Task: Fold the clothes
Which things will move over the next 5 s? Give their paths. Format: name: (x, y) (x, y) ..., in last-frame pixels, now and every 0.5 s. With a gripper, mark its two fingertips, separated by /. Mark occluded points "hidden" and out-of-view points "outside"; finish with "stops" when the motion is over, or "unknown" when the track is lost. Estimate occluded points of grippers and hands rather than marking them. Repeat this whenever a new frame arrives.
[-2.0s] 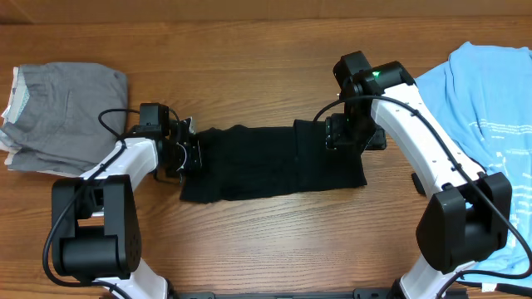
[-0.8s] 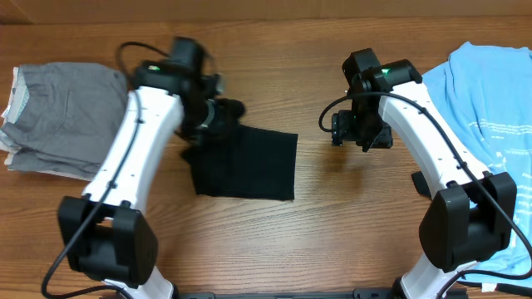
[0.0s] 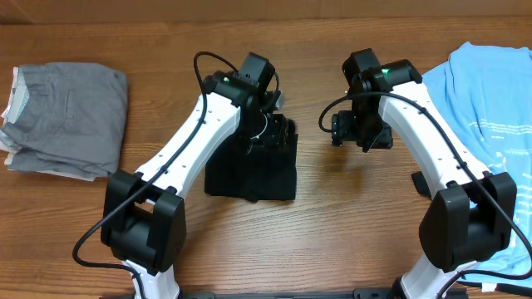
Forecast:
black garment: (252, 164) (252, 164) (252, 164) (257, 164) (261, 164) (261, 164) (261, 164) (261, 164) (261, 164) (261, 164) (266, 163)
robot's left gripper: (267, 147)/(286, 146) (217, 90)/(240, 87) (224, 125)/(246, 121) (213, 149)/(235, 148) (207, 155)/(229, 153) stops
robot's right gripper: (339, 145)/(370, 147) (300, 149)/(320, 147) (283, 165)/(304, 162) (306, 151)/(306, 151) (316, 158)/(333, 158) (294, 176)/(313, 175) (300, 174)/(322, 172) (305, 179)/(306, 179) (303, 171)/(316, 169) (302, 174)/(315, 173) (305, 178)/(310, 177)

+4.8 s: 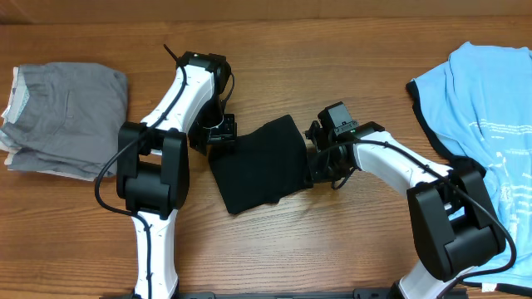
black garment: (261, 164) (273, 163) (283, 163) (283, 163) (283, 163) (281, 158) (280, 153) (260, 143) (166, 111) (72, 78) (53, 88)
robot's left gripper: (207, 154)/(230, 152) (207, 154)/(230, 152) (207, 154)/(229, 152) (247, 119)/(276, 116) (261, 123)/(289, 124) (274, 140)/(288, 140) (285, 148)/(291, 149) (257, 99)/(258, 99) (147, 51)/(148, 50) (58, 63)/(59, 62) (29, 74)/(32, 72)
robot's right gripper: (305, 177)/(313, 177) (311, 176)/(311, 176) (337, 164)/(351, 165) (325, 149)/(340, 152) (323, 153)/(337, 156) (323, 154)/(338, 157) (323, 154)/(338, 157) (339, 154)/(354, 158) (353, 152)/(368, 156) stops

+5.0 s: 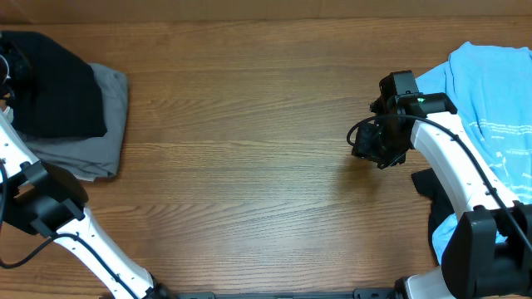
black garment: (53, 88) (52, 102) stops
robot's left gripper: (29, 74)/(32, 72) outside/(15, 75) (113, 49)/(155, 39) (159, 101)/(204, 102) (101, 123)/(160, 121) (71, 189)/(134, 178) (77, 214)/(138, 205) (77, 215)/(138, 206) (77, 215)/(138, 207) (77, 215)/(138, 207) (86, 215)/(145, 207)
robot's right gripper: (354, 154)/(369, 158) (344, 146)/(376, 155) (332, 98)/(367, 102) (355, 106)/(396, 113) (393, 145)/(439, 152) (393, 171)/(438, 181) (393, 175)/(438, 185) (387, 177)/(431, 177) (376, 171)/(418, 168) stops

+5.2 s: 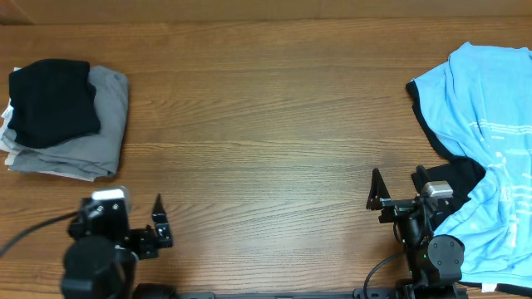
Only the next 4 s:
robot's left gripper: (104, 202)/(159, 195) (140, 176)/(183, 171) stops

